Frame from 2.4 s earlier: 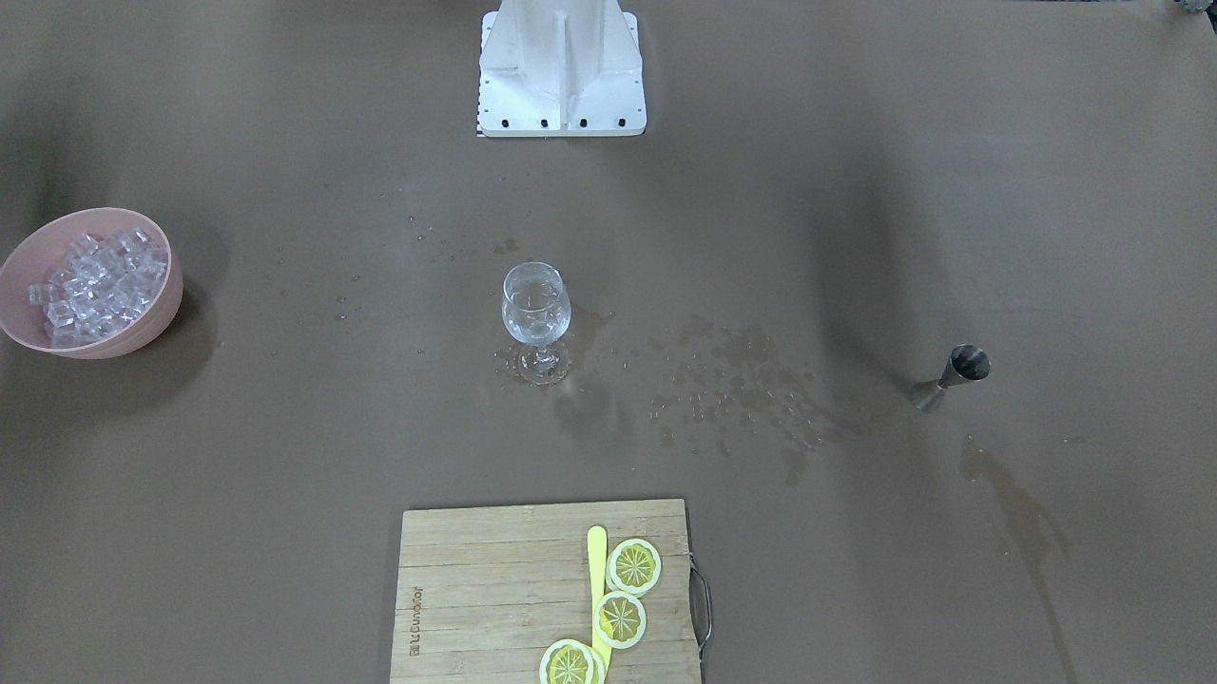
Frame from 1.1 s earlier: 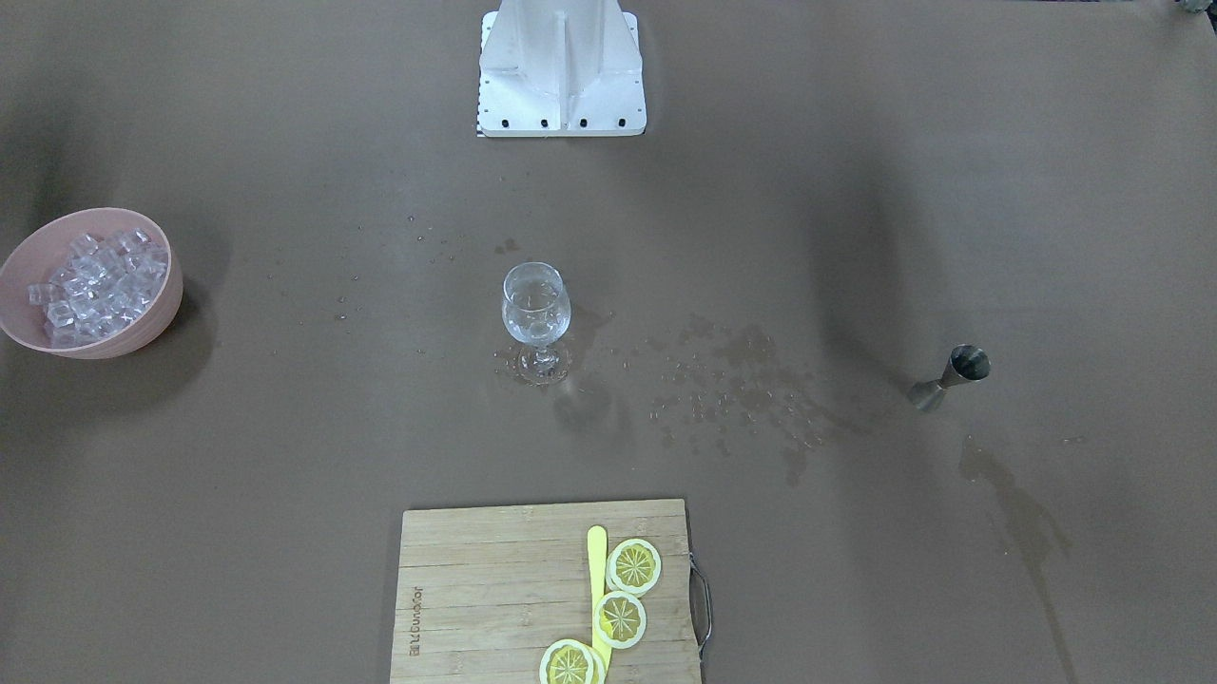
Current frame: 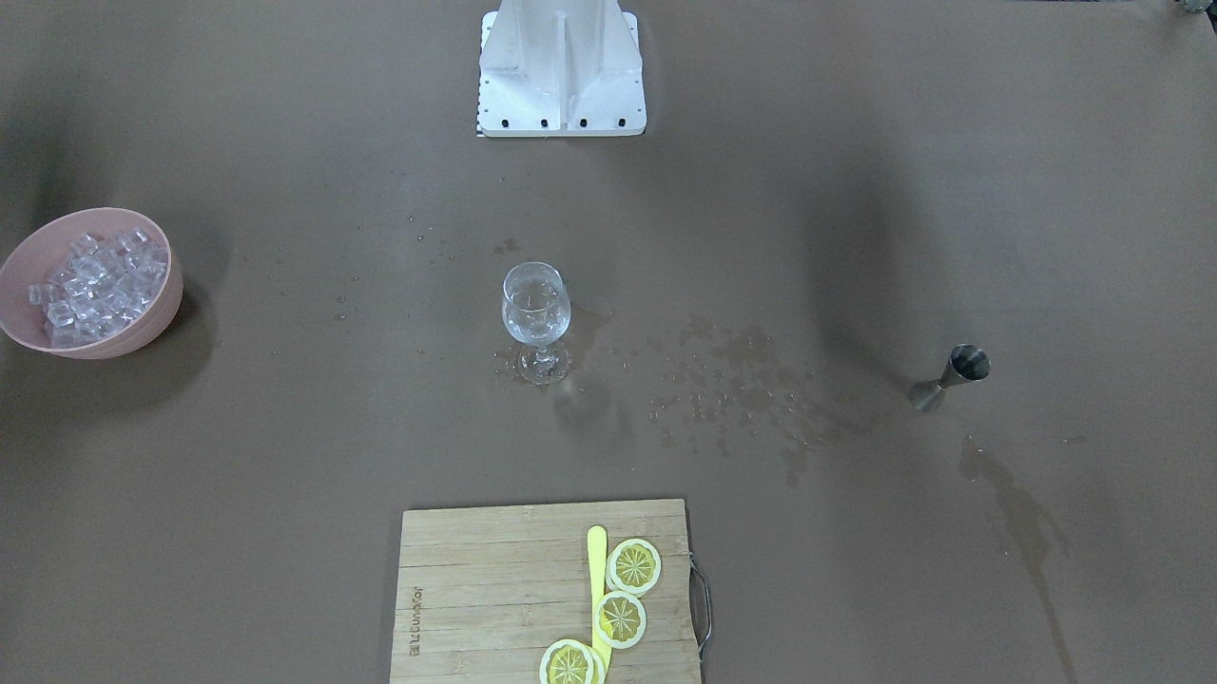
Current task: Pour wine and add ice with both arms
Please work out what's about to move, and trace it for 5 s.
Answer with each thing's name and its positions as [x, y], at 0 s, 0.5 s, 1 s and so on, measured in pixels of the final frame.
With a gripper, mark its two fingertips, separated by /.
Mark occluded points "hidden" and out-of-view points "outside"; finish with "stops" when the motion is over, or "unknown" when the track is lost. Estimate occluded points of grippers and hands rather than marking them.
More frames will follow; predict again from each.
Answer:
robot's left gripper: outside outside [1176, 255]/[1098, 250] [1065, 273]/[994, 276] [1009, 276]/[943, 287] [975, 303]/[915, 321] [955, 340]/[898, 360] [965, 348]/[909, 370] [978, 364]/[921, 388] [980, 381]/[925, 406] [983, 388]/[935, 411]

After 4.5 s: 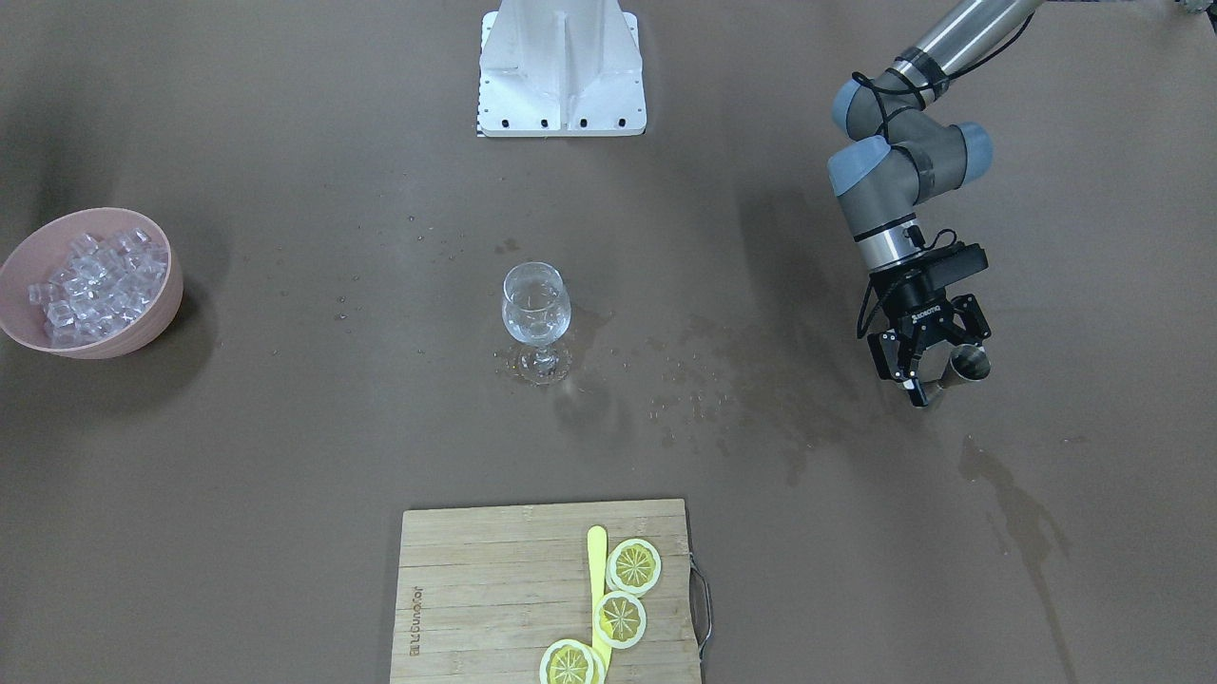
steel jigger: [953, 376] [957, 375] [961, 374] [967, 348] [917, 306] [772, 252] [627, 197] [593, 195] [576, 200] stops
robot's left gripper: [980, 380]/[924, 405] [983, 388]/[935, 411] [974, 399]/[951, 409] [981, 381]/[968, 386] [959, 331]/[942, 335] [778, 285]/[760, 284] [627, 241]/[610, 236] [591, 230]/[575, 224] [594, 230]/[578, 225] [578, 242]/[563, 237] [594, 247]/[580, 243]

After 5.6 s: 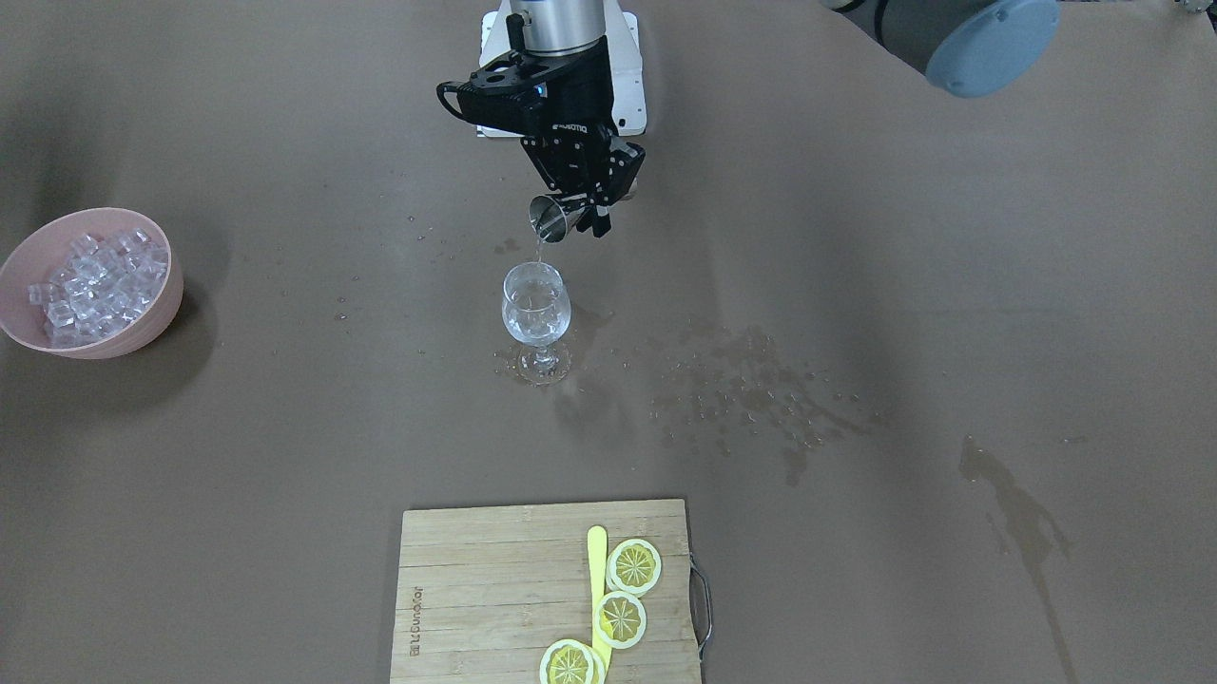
steel jigger: [574, 207] [587, 195] [604, 190] [618, 191] [607, 198] [597, 205] [757, 244] [921, 283] [985, 304] [940, 304] [910, 303]
robot's left gripper: [603, 233]/[589, 229] [613, 219]/[600, 215] [640, 215]/[628, 212] [638, 217]/[625, 214] [608, 239]/[592, 235] [649, 261]/[631, 256] [785, 304]/[766, 301] [951, 326]/[935, 327] [991, 350]/[977, 353] [941, 342]/[927, 345] [914, 336]/[901, 339]

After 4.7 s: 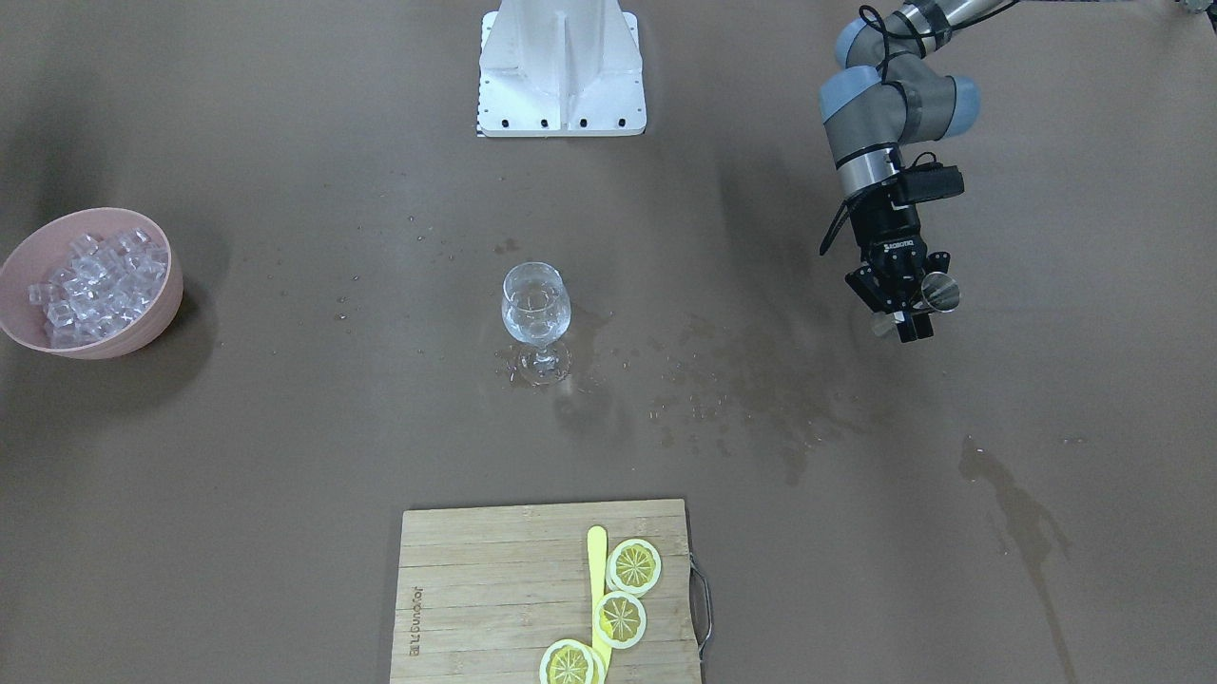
steel jigger: [918, 304] [901, 302] [898, 305] [894, 308] stops
robot's left gripper: [925, 339]/[912, 342] [908, 336]/[895, 339] [906, 338]/[894, 340] [906, 339]/[894, 342] [912, 337]/[886, 342] [922, 328]/[871, 339] [908, 312]/[849, 322] [916, 280]/[856, 287] [918, 245]/[856, 248] [912, 203]/[843, 200] [932, 207]/[854, 204]

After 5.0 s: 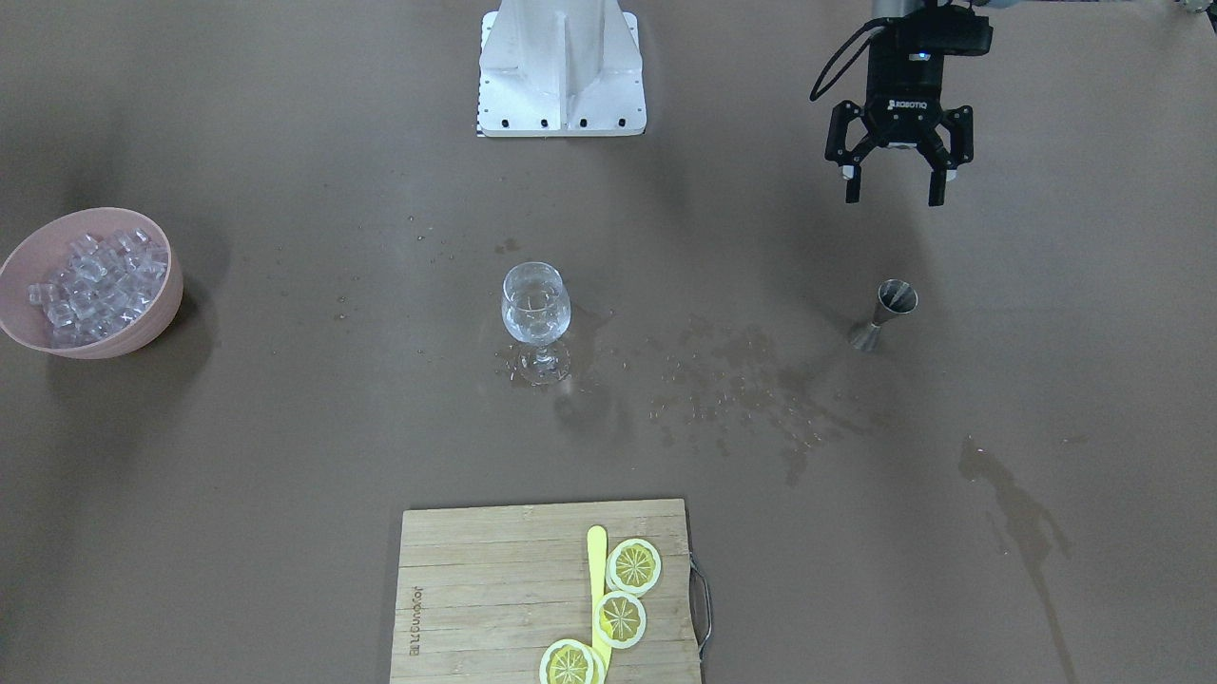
robot's left gripper: [933, 208]/[856, 205] [1004, 247]/[921, 243] [1070, 271]/[981, 264] [1087, 282]/[1001, 276] [1090, 292]/[1006, 289] stops
robot's right gripper: outside outside [47, 219]/outside [94, 228]/[15, 261] [115, 236]/[40, 271] [121, 245]/[55, 280] [136, 248]/[77, 281] [131, 254]/[78, 283] [125, 258]/[77, 284] [120, 262]/[83, 281] [105, 271]/[89, 280]

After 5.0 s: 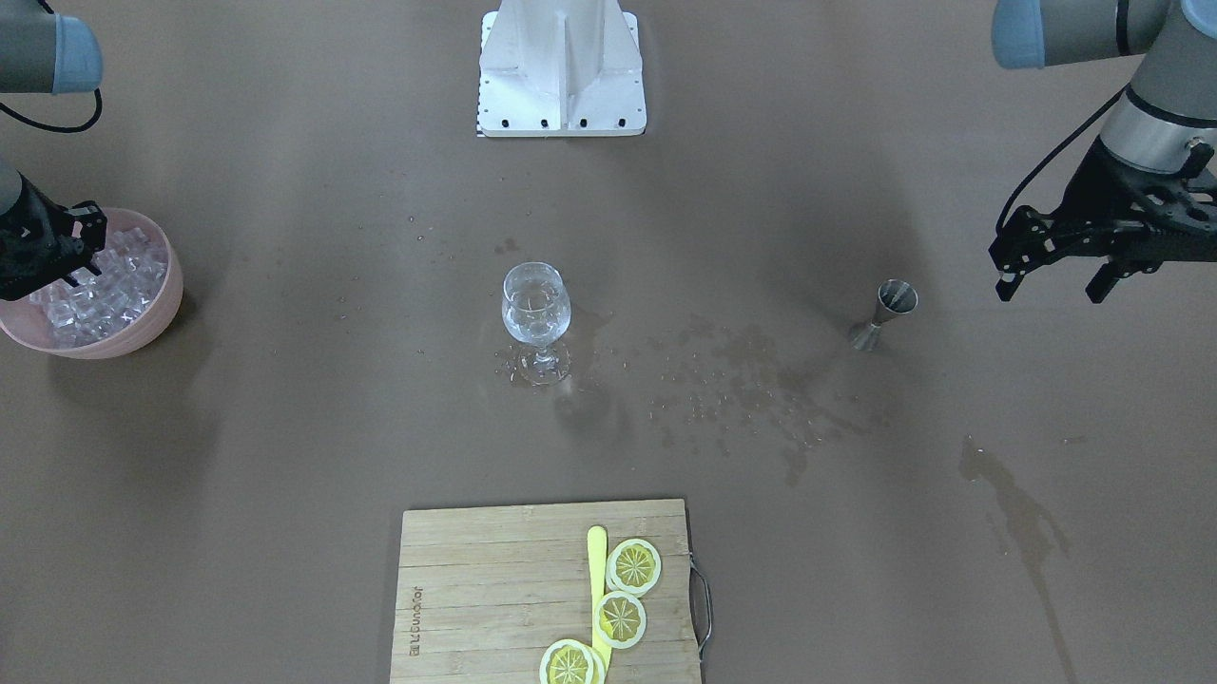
clear ice cube: [86, 277] [52, 270] [26, 262] [134, 259] [327, 257] [444, 262] [492, 272] [527, 286] [534, 309] stops
robot's left gripper: [1088, 299]/[1003, 296] [1089, 298]/[1004, 296] [1091, 300]/[1006, 298] [1097, 305]/[1013, 304] [1112, 317]/[1026, 315] [1114, 323]/[1029, 322] [1115, 326]/[1030, 326] [1115, 328]/[1030, 327] [1115, 329]/[1030, 329] [1174, 338]/[1084, 333] outside/[1201, 340]
robot's right gripper: [105, 271]/[89, 279] [85, 260]/[67, 269] [49, 255]/[28, 264] [156, 253]/[136, 260] [374, 247]/[355, 251] [471, 259]/[451, 264] [521, 278]/[502, 283] [540, 277]/[521, 281] [562, 259]/[505, 275] [489, 228]/[406, 250] [232, 261]/[143, 286]

